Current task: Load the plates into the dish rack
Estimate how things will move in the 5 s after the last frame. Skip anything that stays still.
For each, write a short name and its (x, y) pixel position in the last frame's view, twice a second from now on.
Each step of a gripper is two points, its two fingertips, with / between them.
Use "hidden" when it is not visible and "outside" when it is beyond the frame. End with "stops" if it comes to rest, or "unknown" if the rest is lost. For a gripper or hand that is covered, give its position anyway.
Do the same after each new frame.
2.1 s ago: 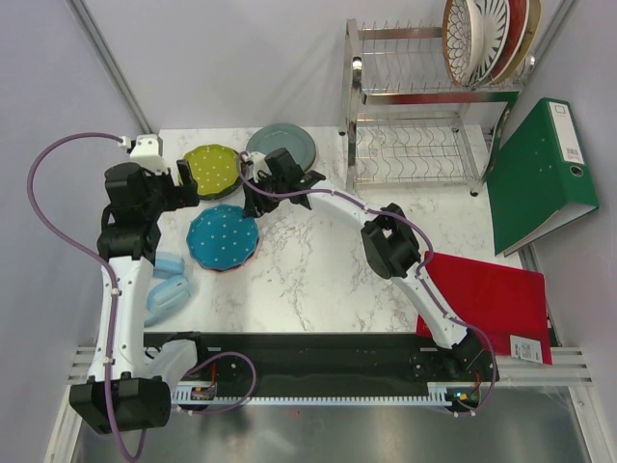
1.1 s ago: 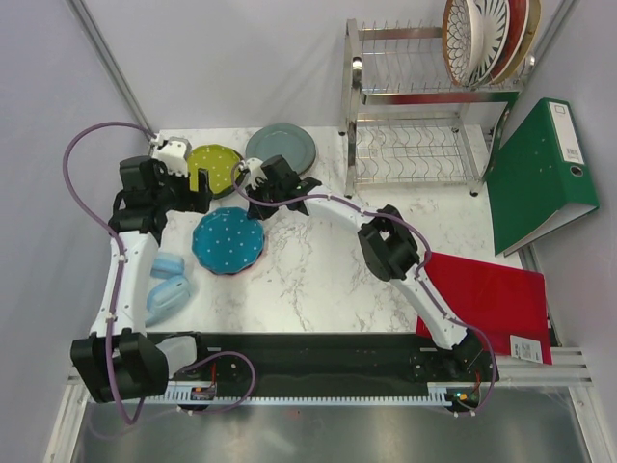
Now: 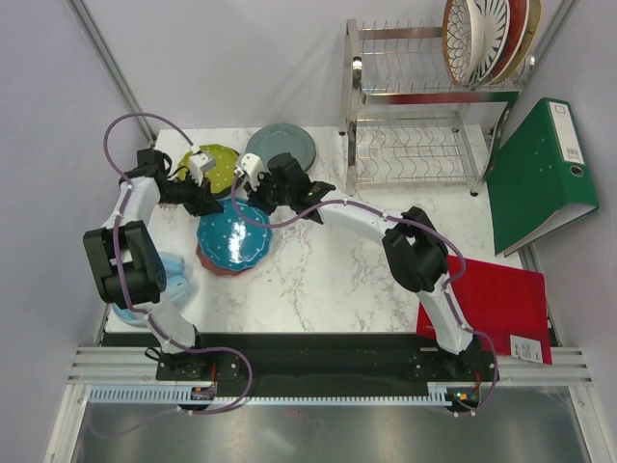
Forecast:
blue polka-dot plate: (234, 234) (235, 240) (234, 243) (234, 242) (233, 239) (232, 237) (229, 237) (230, 239) (232, 237) (237, 234) (252, 208)
robot's left gripper: (222, 207)/(223, 209) (224, 212)/(224, 212) (224, 215)/(224, 215) (224, 214)/(224, 215) (223, 210)/(223, 211) (222, 207)/(223, 208) (219, 202)/(219, 203) (221, 208)/(222, 208) (223, 205)/(223, 205) (221, 195)/(226, 201) (169, 130)/(203, 158)
robot's right gripper: (248, 202)/(248, 202) (242, 198)/(248, 190) (253, 210)/(257, 204) (256, 210)/(258, 204) (252, 222)/(254, 216) (249, 226)/(251, 220) (259, 240)/(259, 233) (267, 213)/(269, 203) (254, 226)/(255, 216) (255, 217)/(256, 213) (259, 183)/(261, 181)

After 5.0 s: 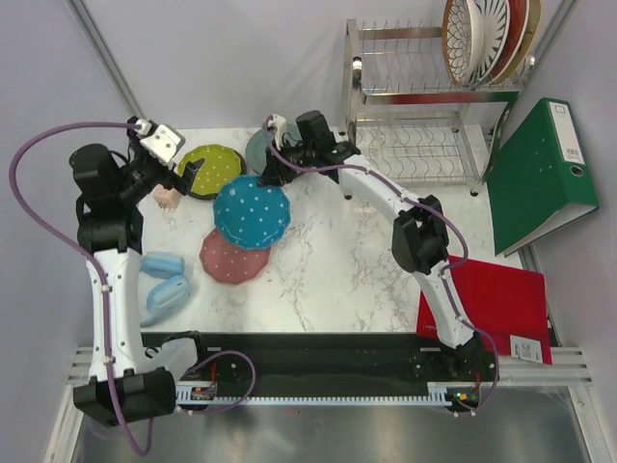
blue polka-dot plate: (252, 212) (264, 109) (292, 47) (283, 101) (280, 112) (279, 114) (279, 120) (276, 129) (277, 145) (277, 149) (282, 147)
robot's left gripper: (169, 130)/(203, 158) (162, 146)/(199, 162) (209, 169)/(235, 180) (225, 137)/(243, 145) (233, 131)/(239, 134) (233, 134)/(235, 140) (241, 126)/(242, 135) (256, 127)/(256, 130) (258, 135)/(257, 137) (258, 137)/(258, 139) (263, 133)/(263, 135)
robot's right gripper: (259, 183)/(261, 180) (277, 69)/(280, 65) outside (295, 63)/(297, 61) (297, 68)/(300, 66) (294, 72)/(296, 70) (292, 77)/(294, 75) (287, 85)/(289, 83) (288, 103)/(301, 89) (305, 129)/(309, 120) (296, 140)/(297, 137)

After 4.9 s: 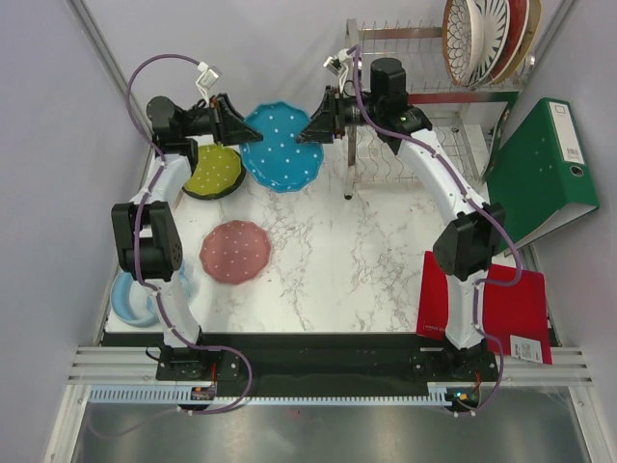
blue polka-dot plate: (281, 147) (288, 152) (314, 104) (314, 65) (348, 16) (378, 5) (403, 15) (427, 24) (444, 28) (448, 31) (445, 39)
robot's left gripper: (264, 134)/(263, 136) (245, 121)/(245, 128) (212, 122)/(216, 130) (241, 131)/(243, 140) (258, 141)/(260, 149) (272, 155)/(275, 162) (278, 157)/(283, 165) stops
robot's right gripper: (296, 141)/(297, 136) (299, 136)/(301, 134) (315, 95)/(319, 91) (319, 46)/(326, 40) outside outside outside (452, 3)/outside outside (469, 3)/outside (463, 13)/(473, 10)

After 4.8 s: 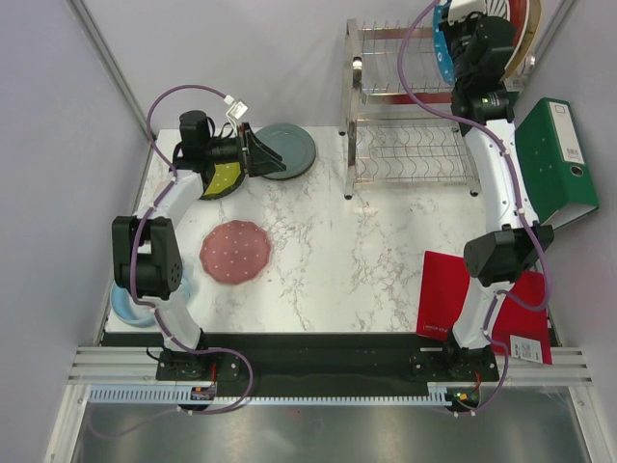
robot's left gripper: (282, 158)/(286, 167) (283, 159)/(286, 167) (284, 160)/(287, 167) (284, 159)/(287, 166) (284, 160)/(289, 166) (256, 183)/(275, 186) (200, 215)/(225, 213) (195, 217)/(220, 216) (192, 219)/(218, 217) (196, 225)/(221, 222) (202, 223)/(225, 223)
robot's right gripper: (463, 13)/(473, 9) (463, 13)/(472, 10) (463, 12)/(472, 9) (459, 10)/(474, 6) (464, 4)/outside (430, 43)/(464, 25) (284, 231)/(293, 224) (254, 227)/(263, 221) (251, 243)/(259, 236) (258, 233)/(267, 225) (264, 235)/(264, 235)

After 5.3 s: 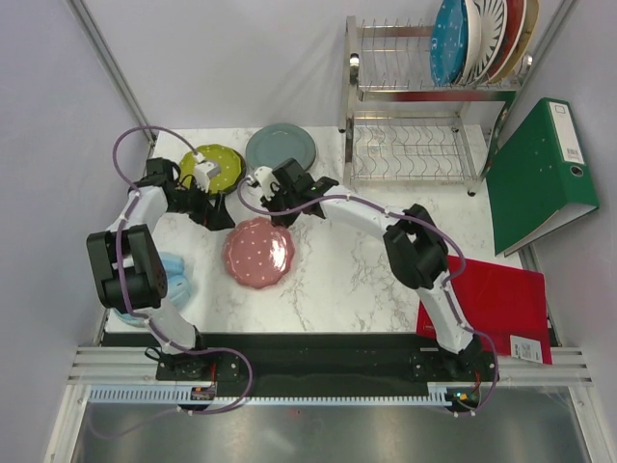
pink polka-dot plate: (258, 253) (277, 232) (279, 236) (278, 237) (277, 235) (278, 233) (284, 227) (297, 219) (299, 214) (305, 212) (307, 211)
robot's left gripper: (218, 213)/(235, 224) (247, 214)/(252, 227) (265, 223)/(265, 224) (263, 223)/(263, 226) (263, 218)/(263, 221) (265, 216)/(265, 219) (265, 211)/(265, 216) (250, 168)/(260, 191) (261, 172)/(269, 194) (251, 166)/(262, 190) (284, 181)/(288, 207)
robot's right gripper: (275, 222)/(275, 222) (287, 202)/(287, 202) (287, 203)/(287, 203) (325, 199)/(332, 188) (307, 231)/(311, 220) (295, 230)/(299, 220) (295, 226)/(297, 222) (305, 202)/(308, 197) (306, 199)/(309, 194) (313, 202)/(316, 196) (313, 201)/(315, 195)

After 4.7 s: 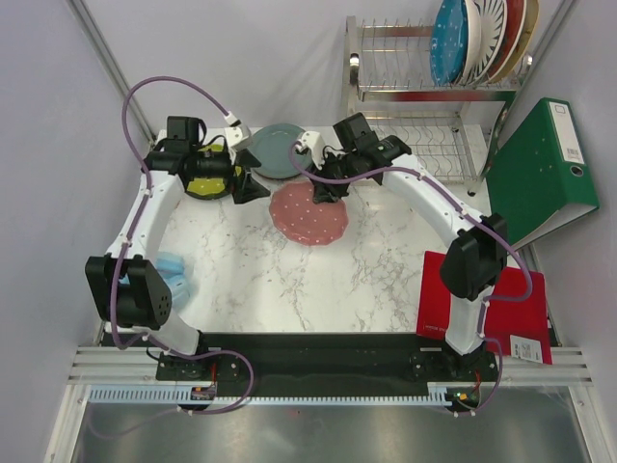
pink polka-dot plate: (308, 212) (307, 210) (306, 210) (305, 210) (309, 209) (316, 206) (325, 203) (333, 137) (359, 49) (408, 18) hidden
robot's left gripper: (262, 166)/(270, 192) (288, 190)/(291, 208) (291, 197)/(291, 202) (290, 198)/(290, 203) (290, 197)/(290, 202) (291, 192)/(291, 197) (285, 181)/(286, 189) (283, 172)/(285, 181) (277, 166)/(280, 174) (282, 177)/(285, 184) (283, 181)/(285, 187)
robot's right gripper: (314, 201)/(317, 195) (312, 199)/(315, 193) (314, 199)/(319, 186) (321, 197)/(326, 185) (326, 199)/(328, 193) (327, 204)/(328, 199) (335, 189)/(338, 185) (338, 153)/(342, 149) (369, 21)/(377, 16) outside (452, 6)/(462, 5)

